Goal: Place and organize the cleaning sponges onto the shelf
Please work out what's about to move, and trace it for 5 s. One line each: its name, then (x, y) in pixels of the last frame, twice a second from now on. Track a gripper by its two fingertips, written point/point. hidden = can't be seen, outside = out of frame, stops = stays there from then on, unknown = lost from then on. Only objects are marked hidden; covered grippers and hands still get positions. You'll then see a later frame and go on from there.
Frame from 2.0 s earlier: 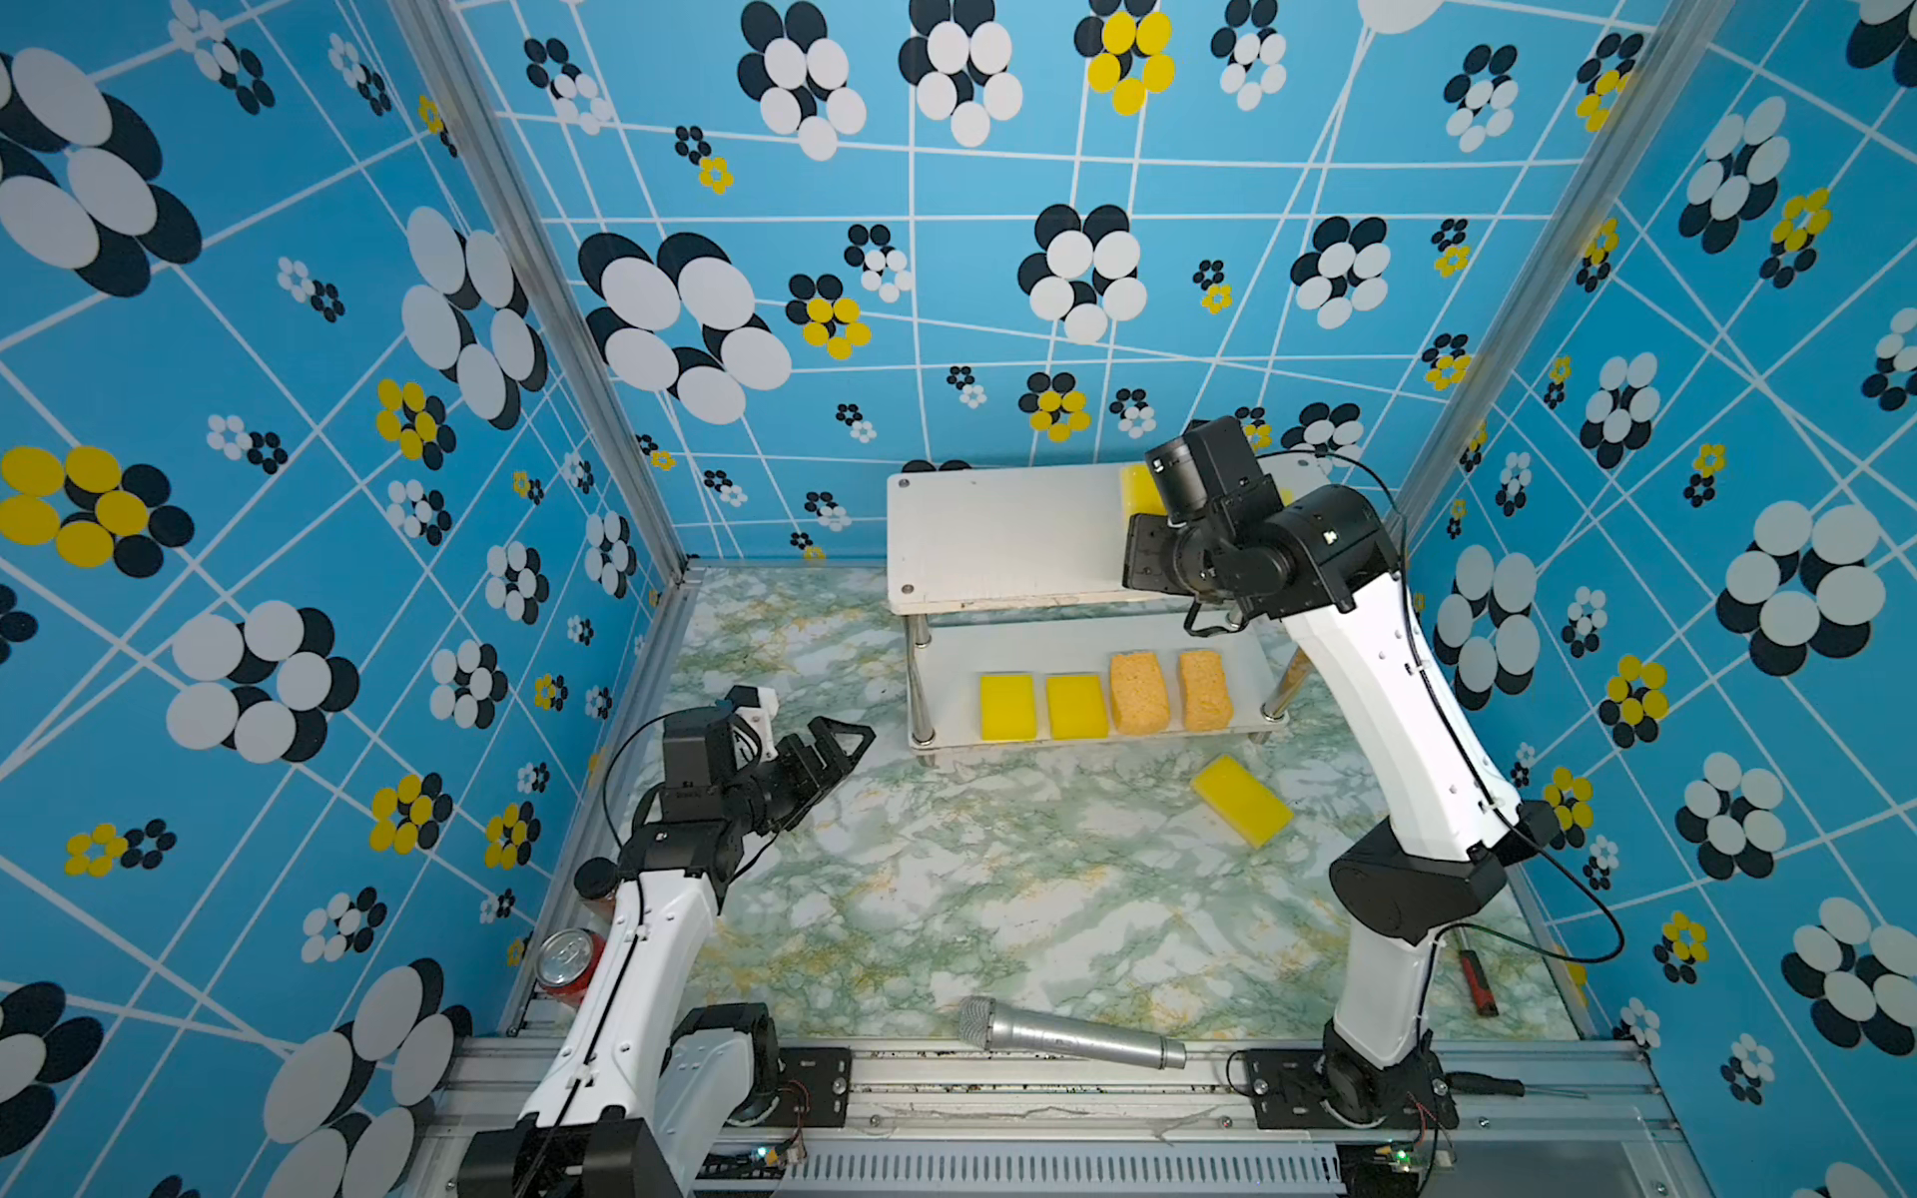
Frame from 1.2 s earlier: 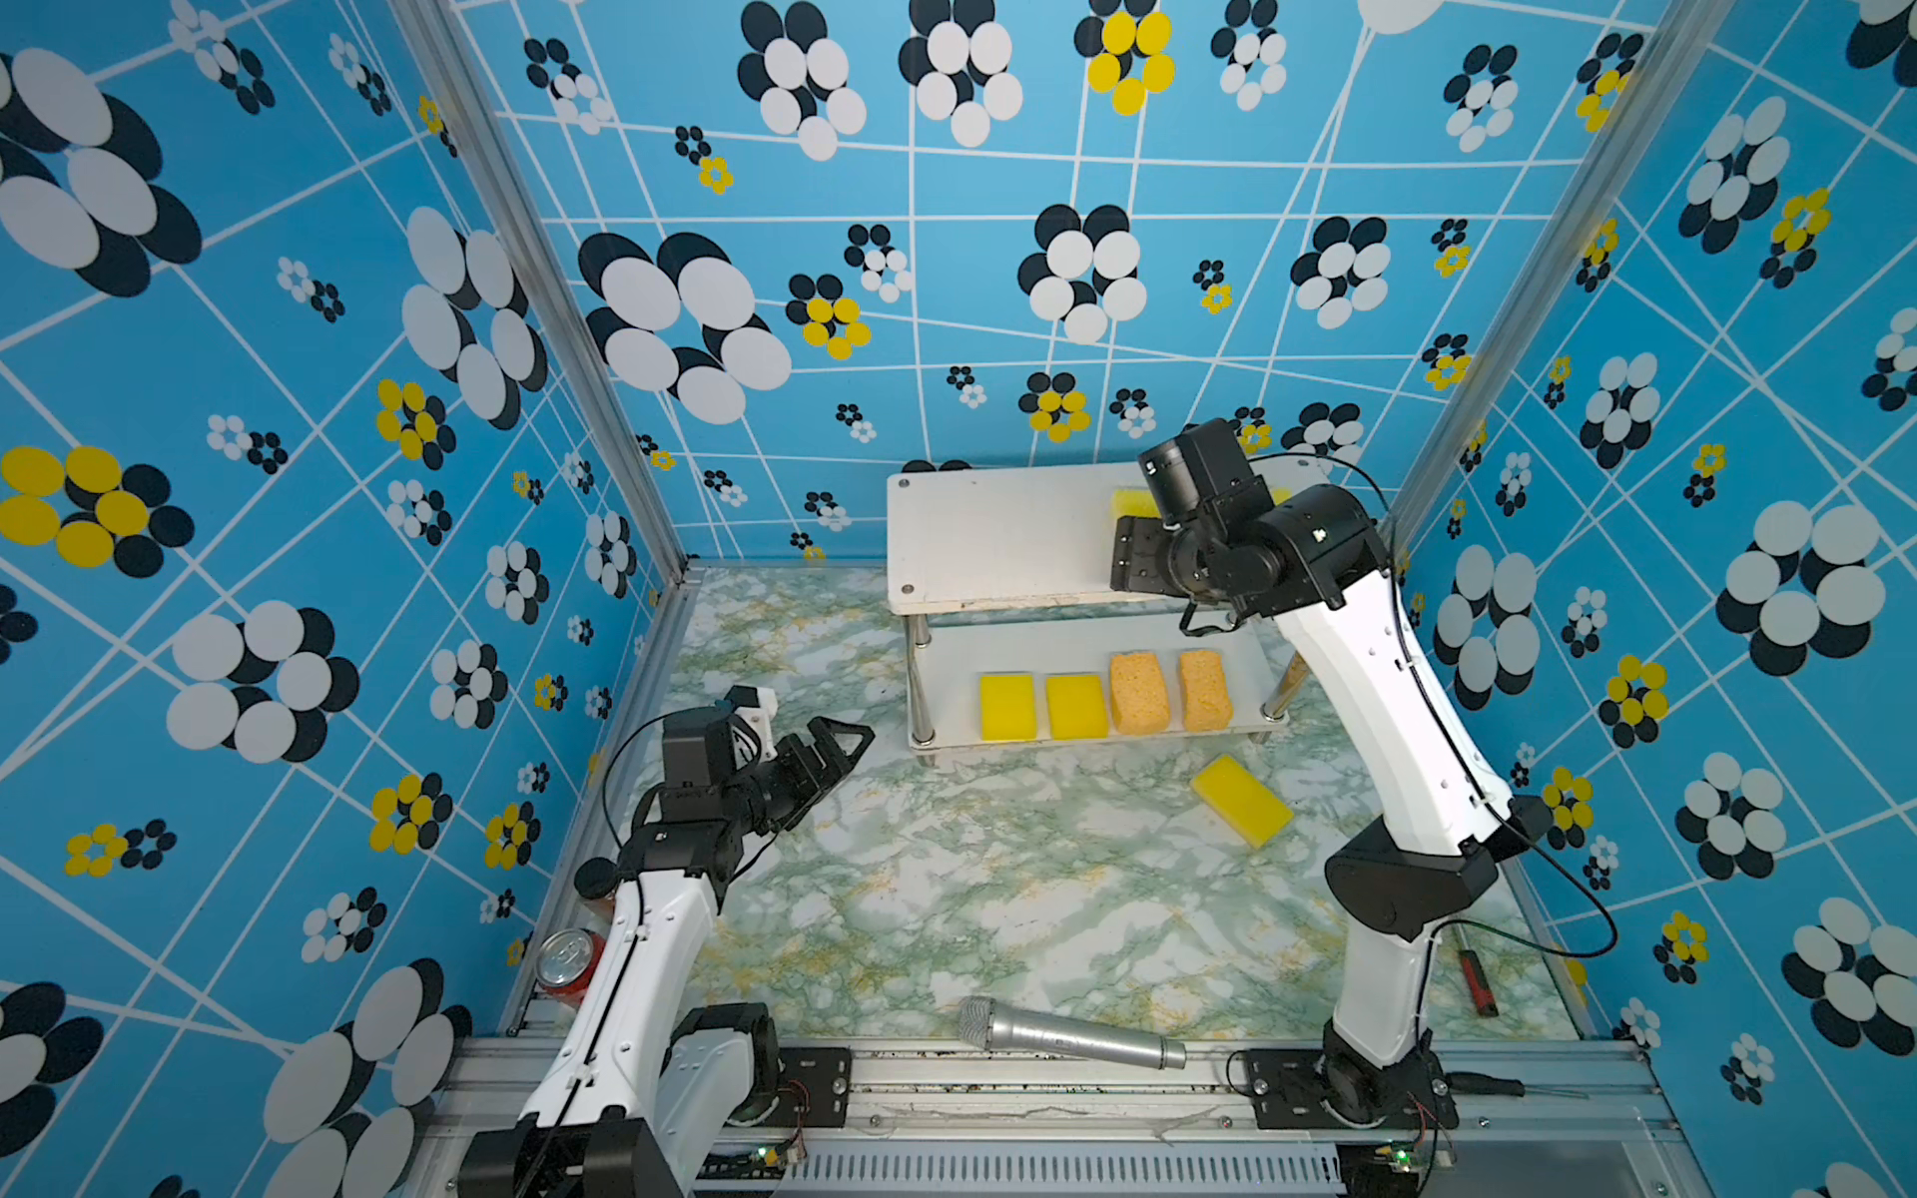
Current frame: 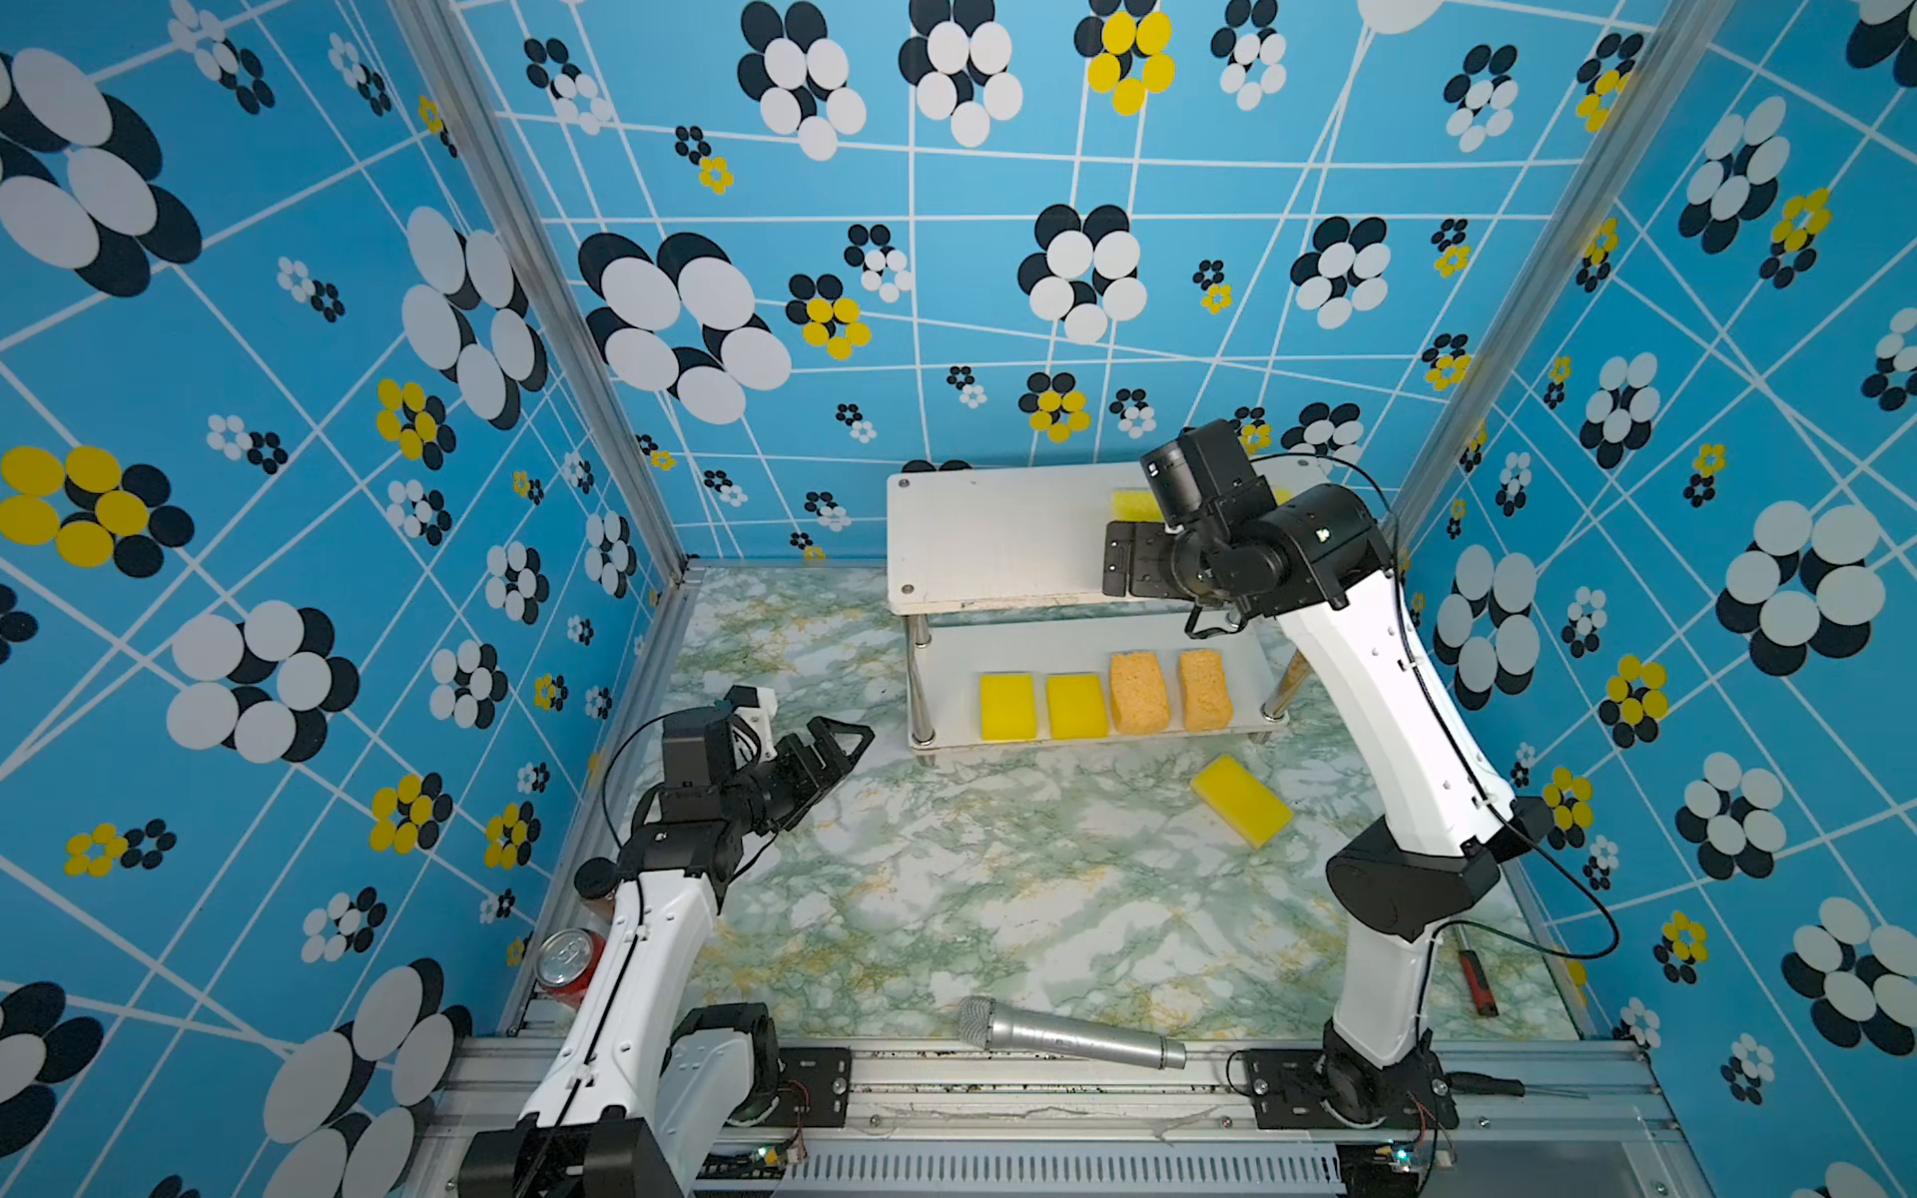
robot's right gripper: (1115, 560)/(1206, 565) (1127, 585)/(1219, 574) (1187, 680)/(1278, 650) (1228, 786)/(1319, 773) (1270, 815)/(1365, 829) (1274, 824)/(1366, 847) (1264, 818)/(1348, 849) (1268, 816)/(1348, 847) (1276, 833)/(1357, 857) (1237, 843)/(1316, 850) (1234, 805)/(1314, 834)

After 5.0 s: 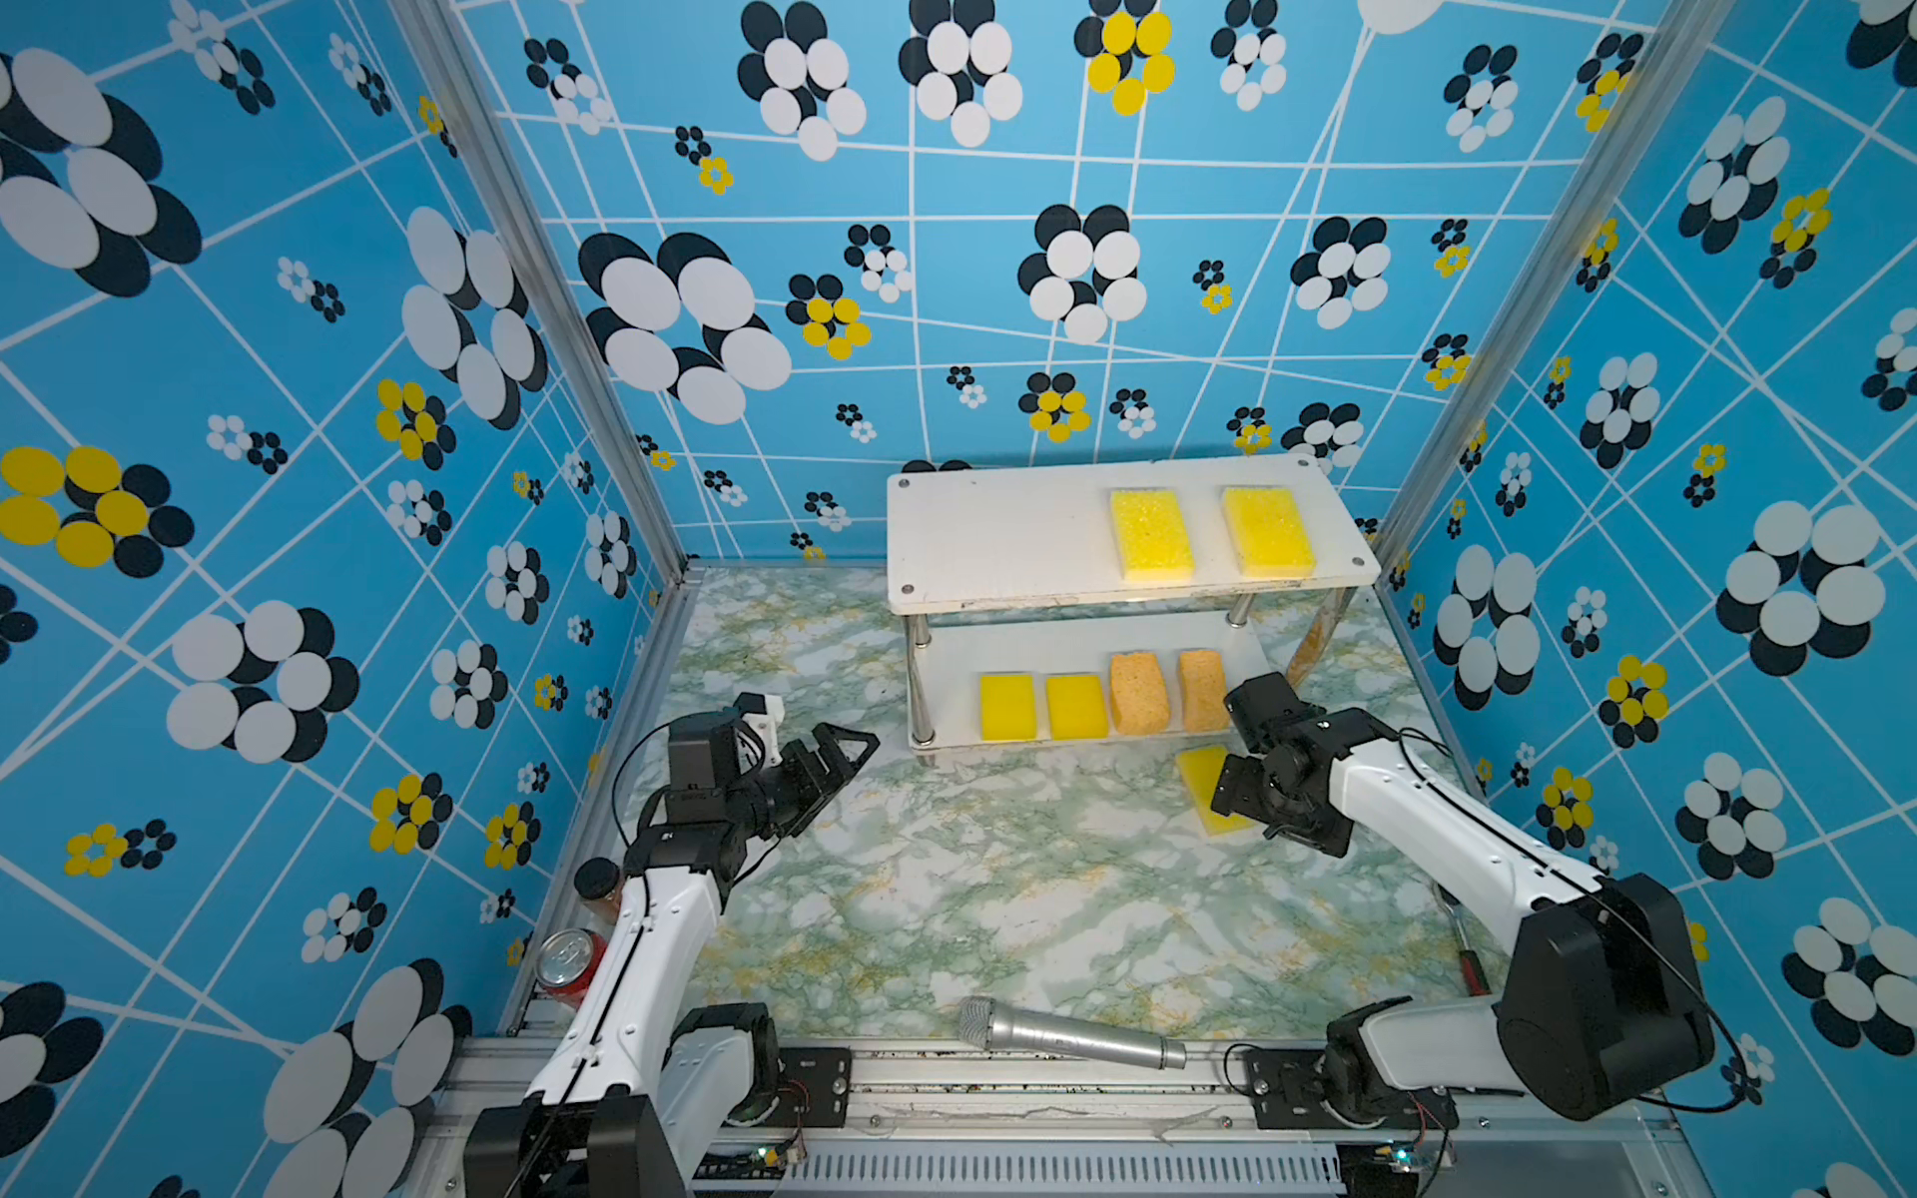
yellow sponge: (1213, 791) (1200, 792) (1186, 794) (1123, 809) (1051, 824) (1045, 825) (1039, 827) (1017, 824) (995, 821) stops
robot's left gripper: (838, 777)/(876, 740) (838, 777)/(876, 740) (838, 779)/(876, 742) (844, 789)/(881, 751) (858, 794)/(899, 760) (867, 823)/(911, 789) (883, 840)/(931, 807) (889, 844)/(938, 812) (897, 834)/(950, 809) (936, 814)/(1001, 819) (943, 834)/(1011, 854)
robot's right gripper: (1234, 805)/(1314, 834) (1233, 816)/(1310, 842) (1209, 822)/(1287, 841) (1146, 848)/(1224, 859) (1068, 853)/(1142, 862) (1042, 846)/(1113, 847) (1098, 840)/(1173, 836) (1064, 838)/(1135, 831) (1024, 843)/(1094, 835) (1098, 785)/(1174, 793) (1136, 800)/(1213, 813)

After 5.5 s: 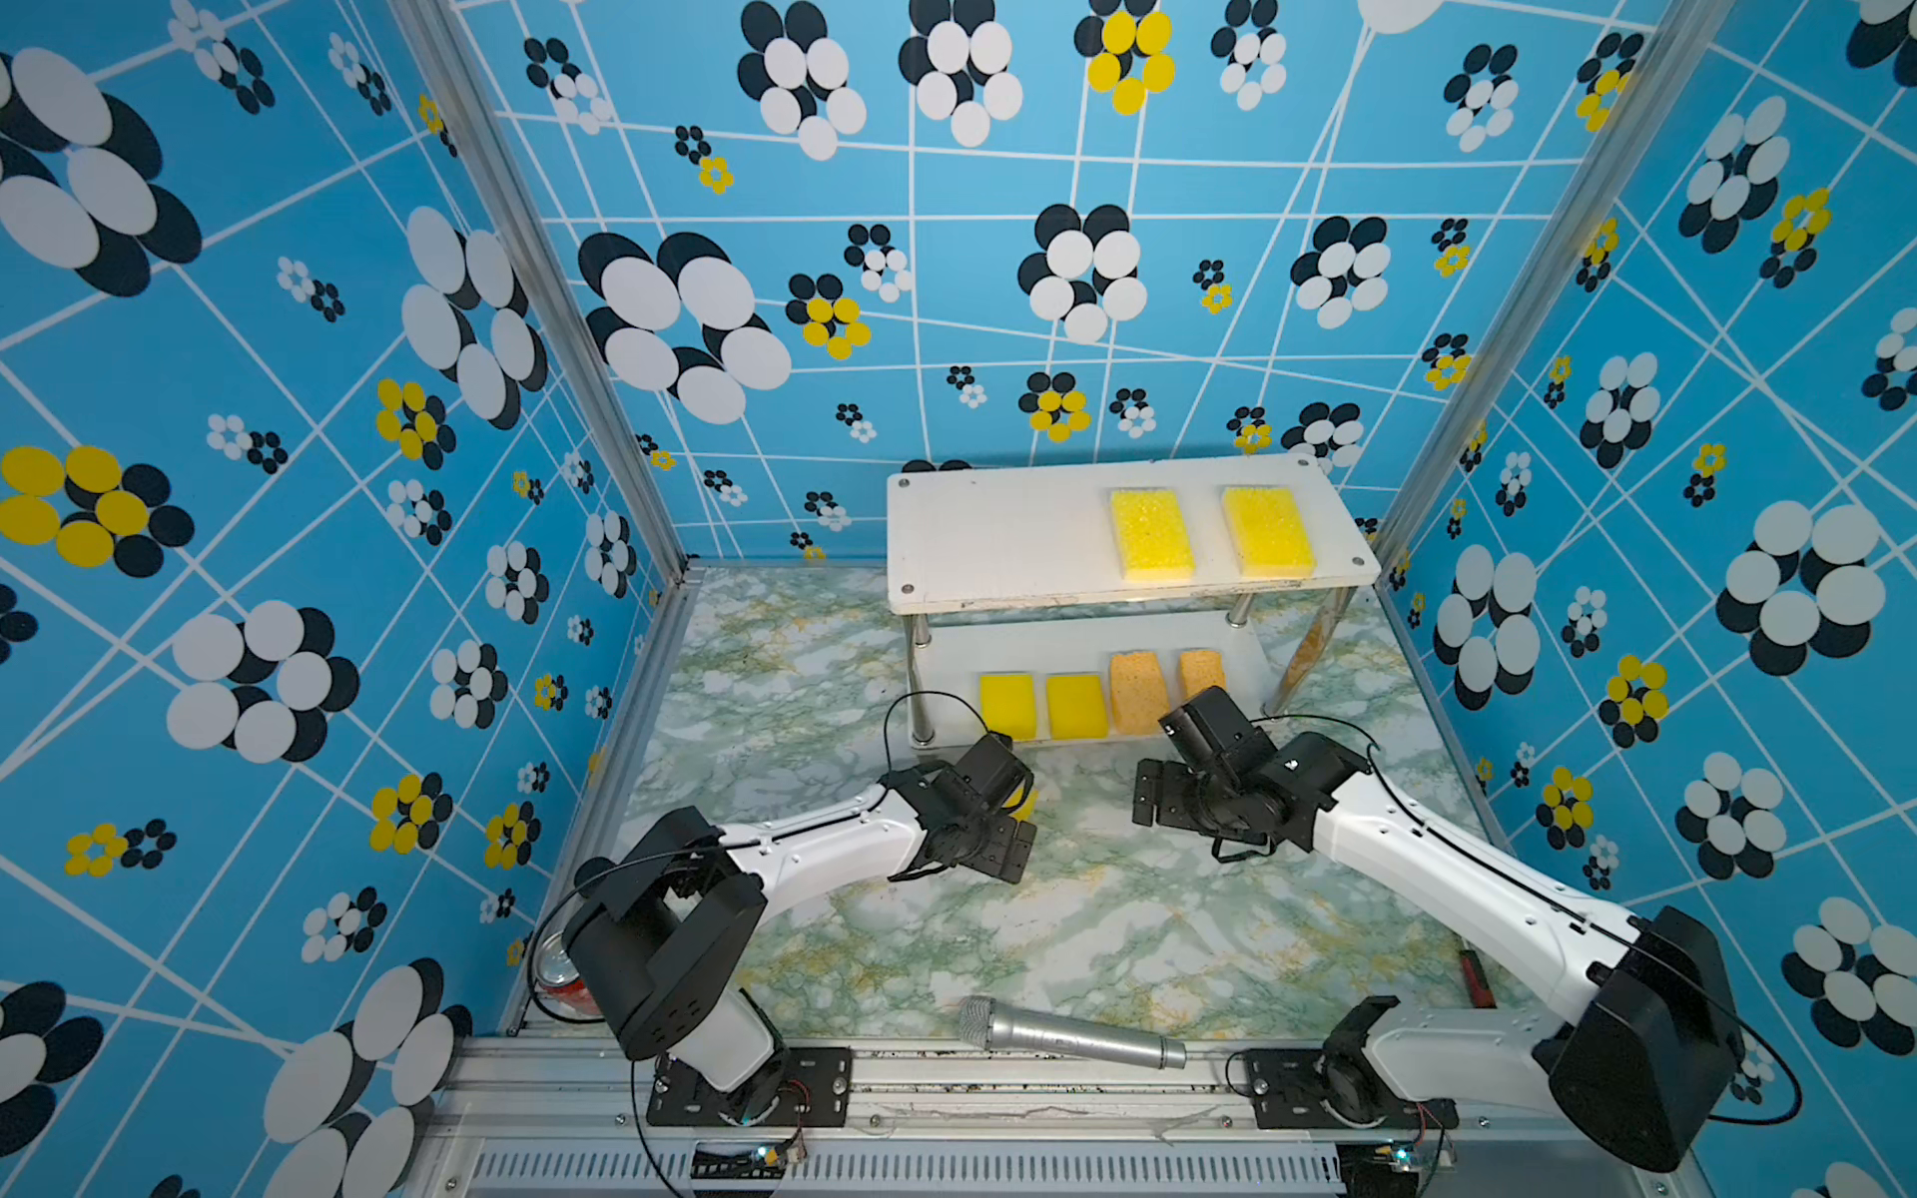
yellow sponge: (1003, 815) hidden hidden hidden hidden (1018, 772) (1020, 677) (1009, 537) (1025, 482) (1011, 500) (1016, 507)
robot's left gripper: (954, 825)/(1021, 849) (959, 824)/(1026, 851) (957, 833)/(1020, 860) (969, 831)/(1021, 854) (979, 833)/(1010, 846) (992, 810)/(1022, 822) (1000, 728)/(1024, 739) (999, 575)/(1027, 582) (1008, 527)/(1042, 528) (988, 560)/(1022, 557) (1000, 562)/(1045, 558)

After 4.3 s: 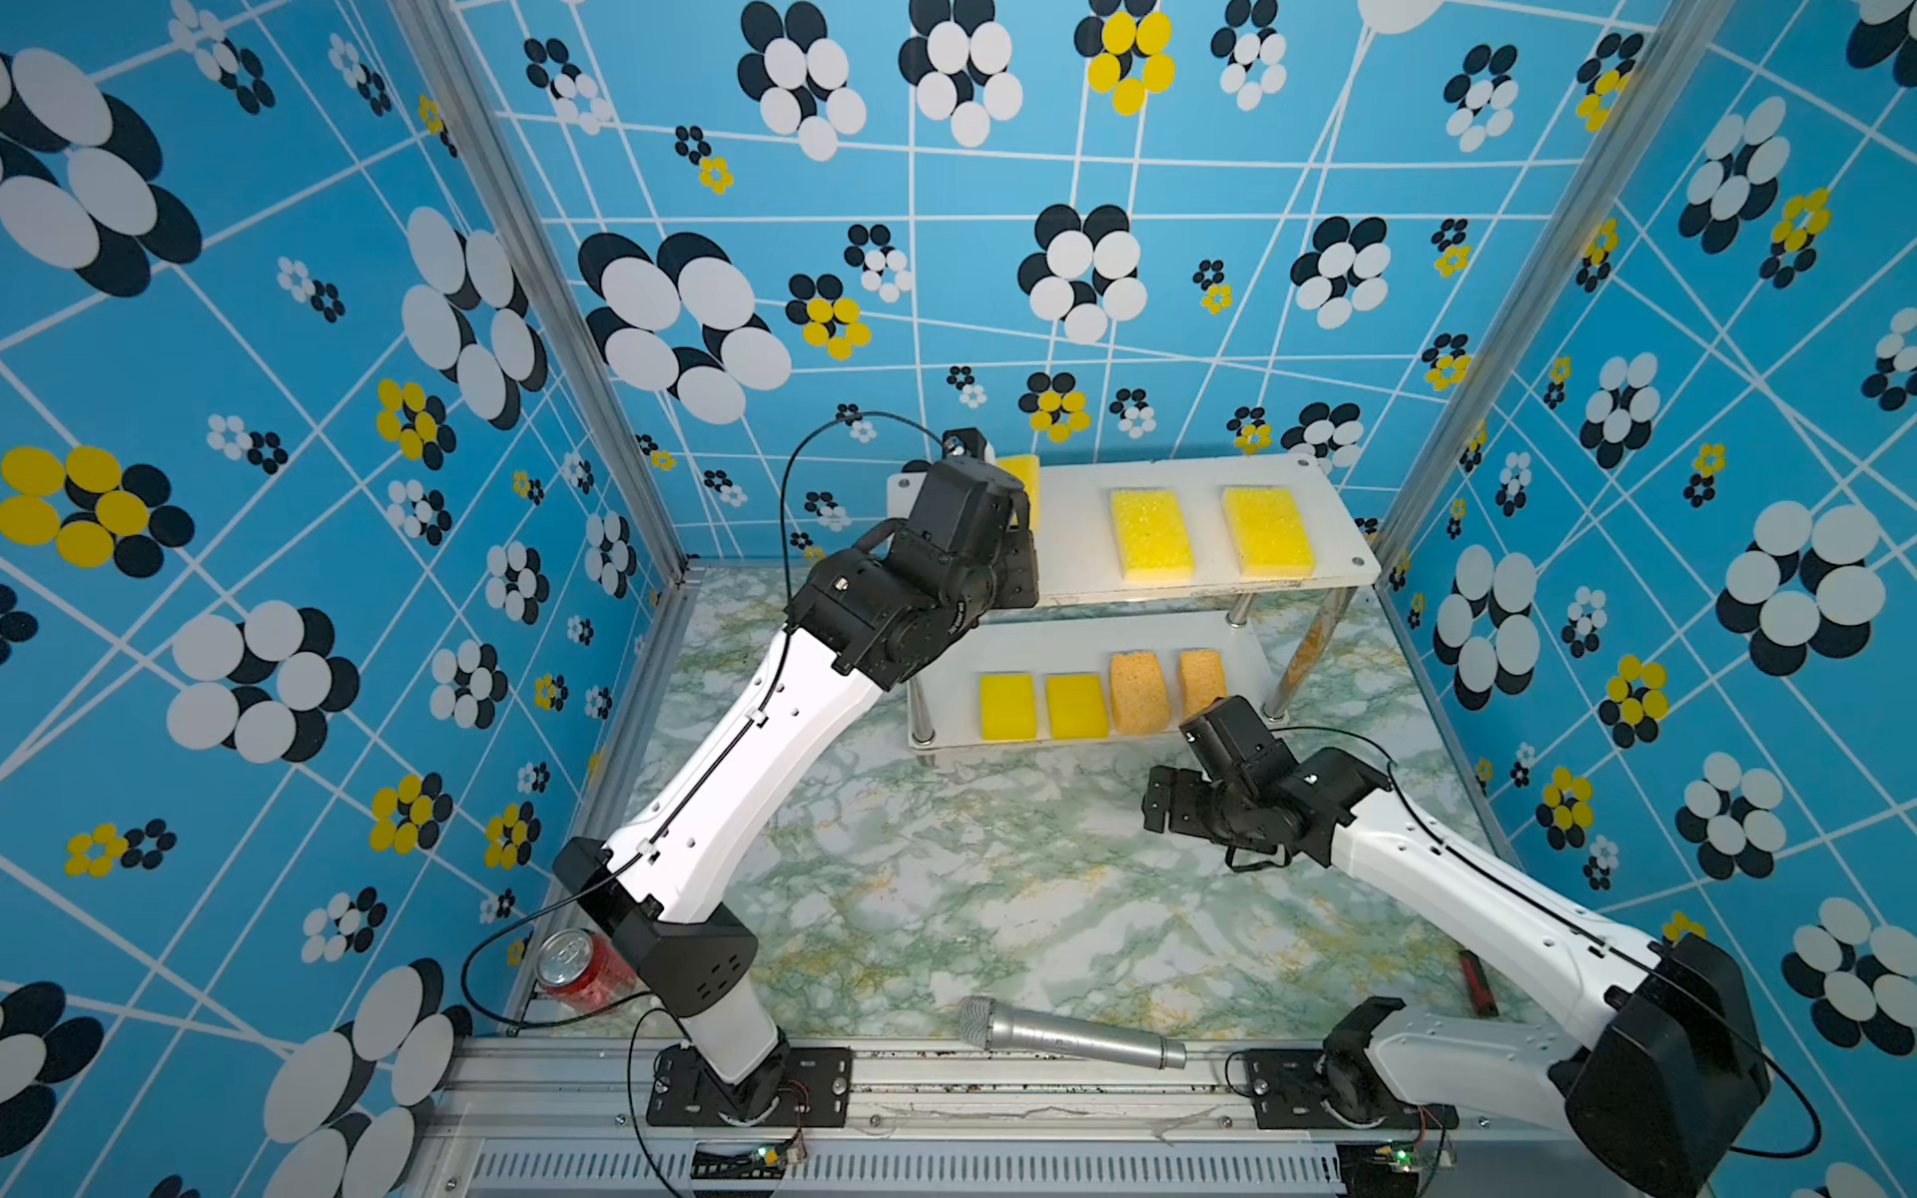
robot's left gripper: (993, 553)/(1028, 551) (1000, 560)/(1035, 557) (996, 563)/(1048, 558) (996, 564)/(1051, 559) (997, 564)/(1056, 558) (998, 562)/(1058, 557) (999, 561)/(1061, 555) (1002, 567)/(1063, 563) (998, 568)/(1068, 564) (989, 566)/(1077, 561) (968, 569)/(1059, 566)

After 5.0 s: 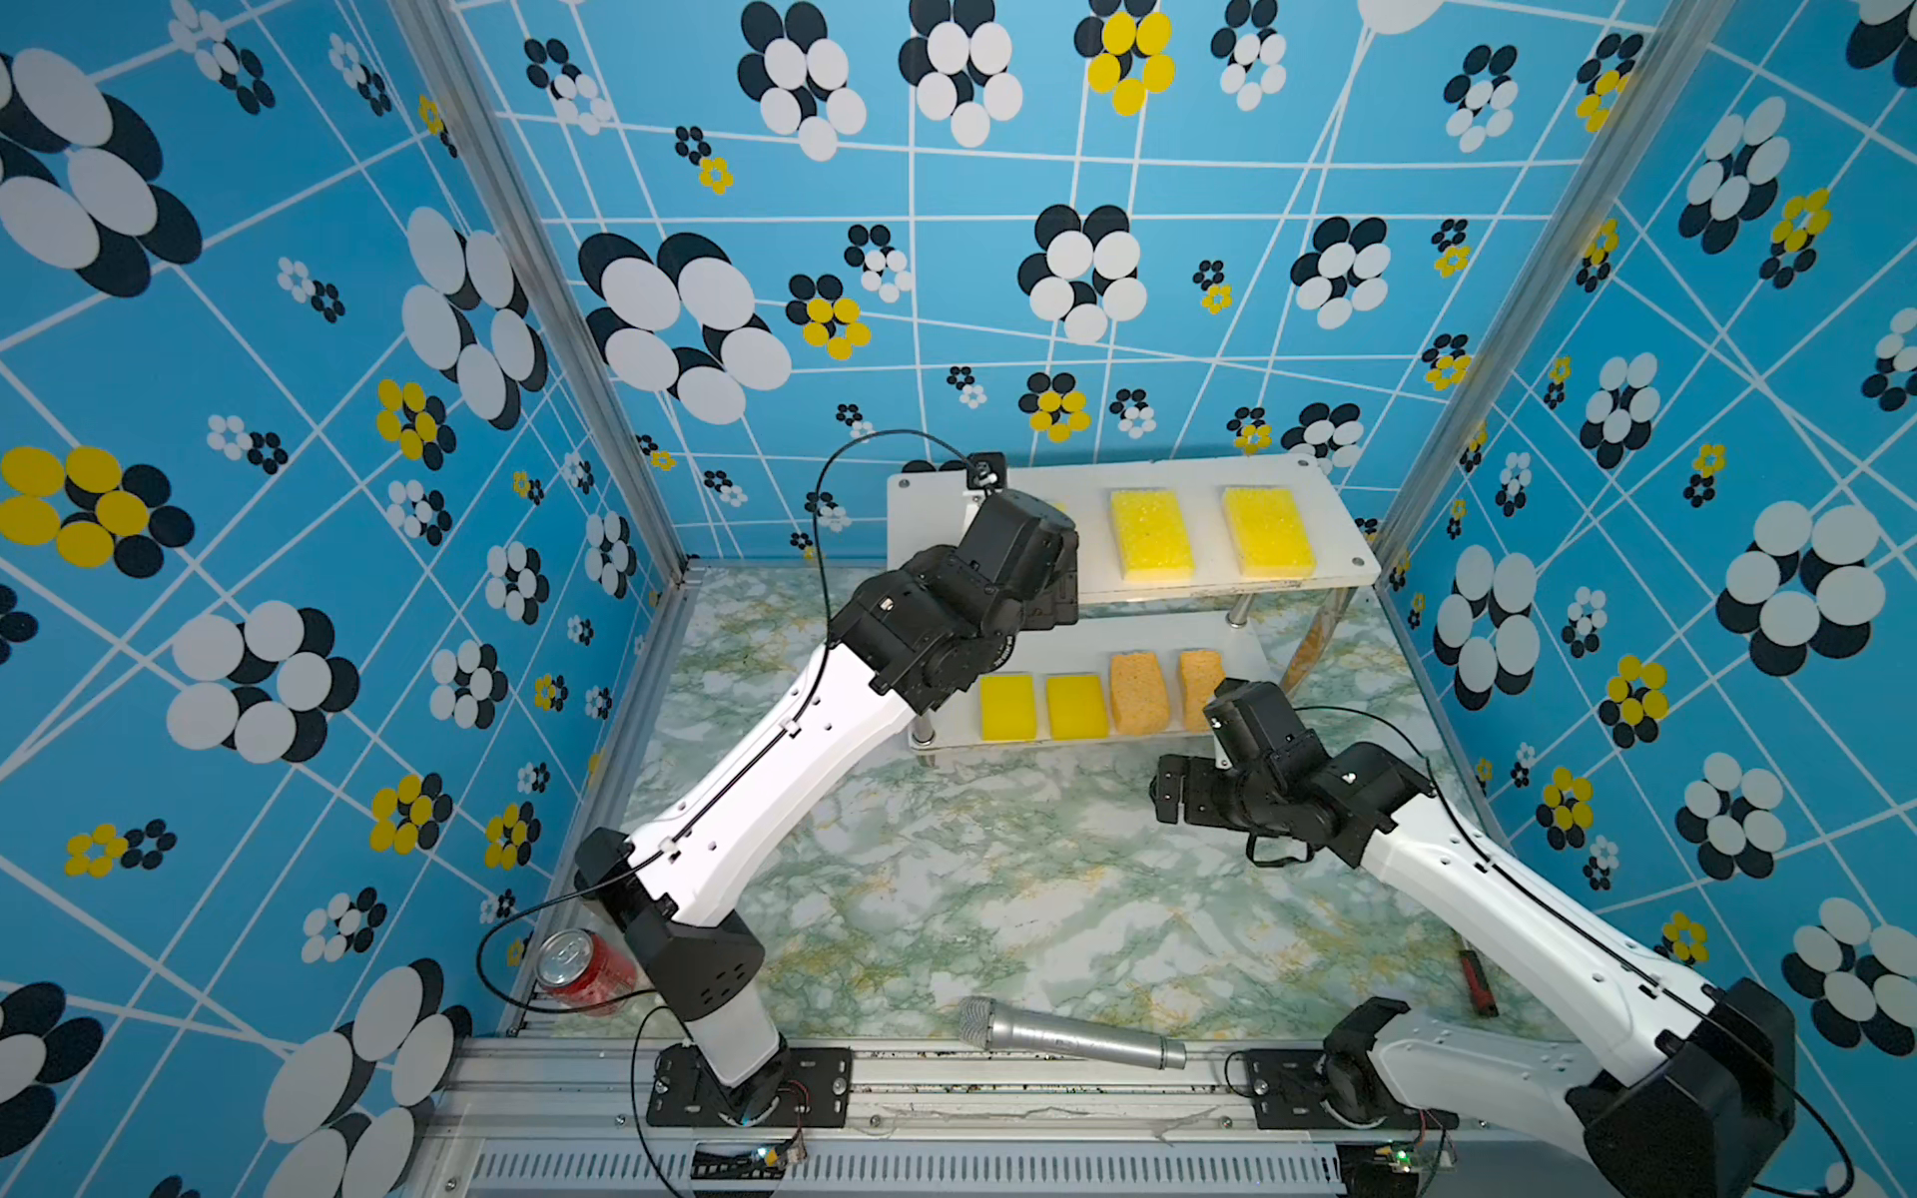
robot's left gripper: (965, 569)/(1056, 566) (867, 567)/(968, 565) (744, 623)/(850, 631) (750, 678)/(836, 685) (744, 702)/(823, 704) (742, 715)/(817, 715) (749, 721)/(822, 721) (761, 726)/(830, 726) stops
robot's right gripper: (1153, 790)/(1231, 798) (1188, 746)/(1269, 750) (1238, 712)/(1322, 717) (1285, 701)/(1366, 719) (1274, 715)/(1350, 732) (1271, 729)/(1344, 747) (1267, 721)/(1340, 736) stops

